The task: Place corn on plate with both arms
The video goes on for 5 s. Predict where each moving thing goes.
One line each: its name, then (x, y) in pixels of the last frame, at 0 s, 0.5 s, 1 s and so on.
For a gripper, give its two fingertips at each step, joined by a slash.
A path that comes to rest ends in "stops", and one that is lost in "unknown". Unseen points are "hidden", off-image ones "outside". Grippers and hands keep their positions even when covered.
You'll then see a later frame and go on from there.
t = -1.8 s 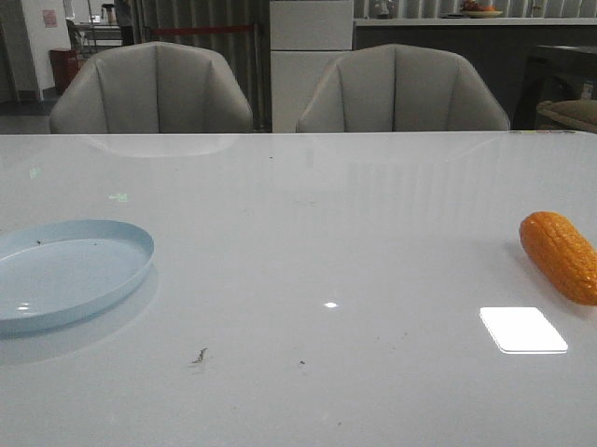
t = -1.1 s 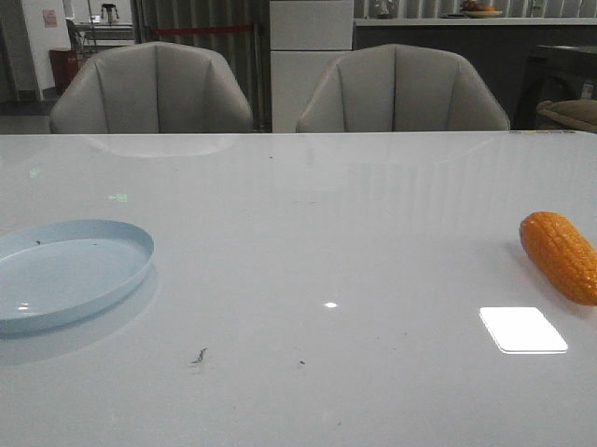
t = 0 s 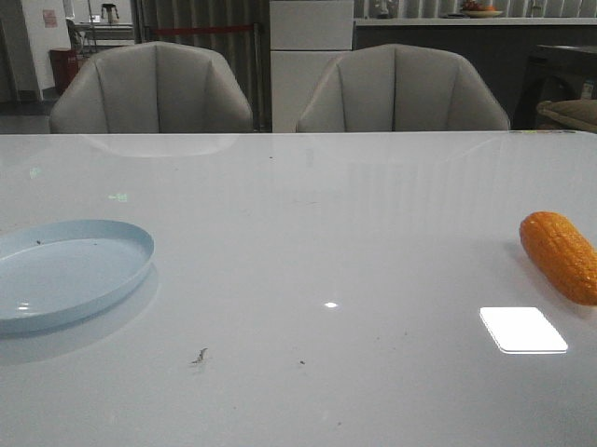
light blue plate: (49, 275) (49, 275) (49, 275) (49, 275) (49, 275) (49, 275) (49, 274) (98, 238) (199, 173) (273, 227) (292, 264)
robot's left gripper: outside outside outside outside outside outside/(5, 241) outside/(3, 249) (22, 187)/(34, 185) (144, 111)/(154, 108) (233, 170)/(244, 168) (230, 220)/(262, 216)

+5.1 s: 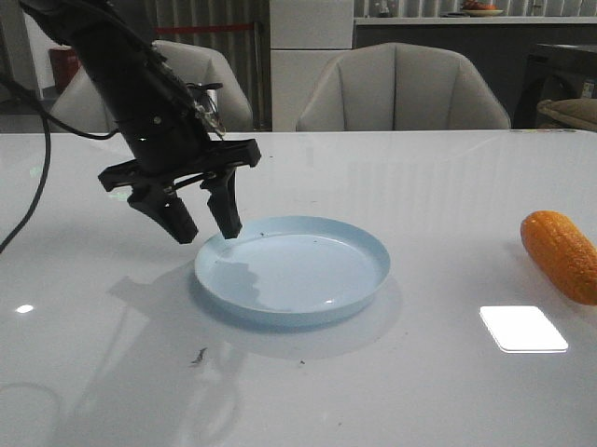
orange corn cob: (563, 258) (563, 258) (563, 258) (563, 258) (563, 258) (566, 258) (565, 255) (482, 151) (367, 156) (318, 237) (304, 247)
robot's left gripper: (230, 214)/(266, 209) outside outside outside outside outside stops
robot's right gripper: outside outside outside outside (566, 79)/outside (535, 211)/(591, 216) (532, 247)/(584, 252) (488, 148)/(532, 151) (288, 119)/(332, 119) (266, 243)/(309, 236) (253, 206)/(297, 201)

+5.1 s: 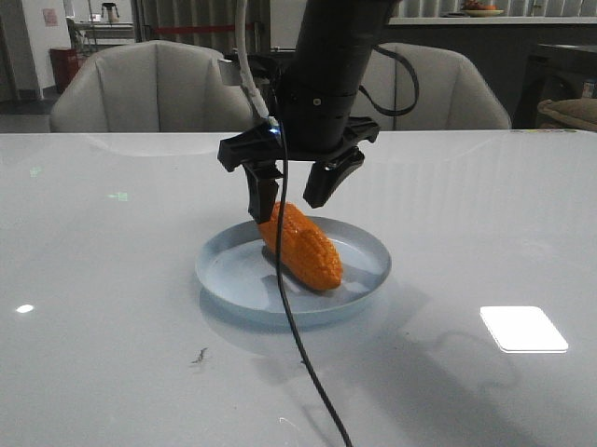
robot's right gripper: (252, 208)/(300, 202) (274, 130)/(322, 124) outside outside outside outside outside outside stops

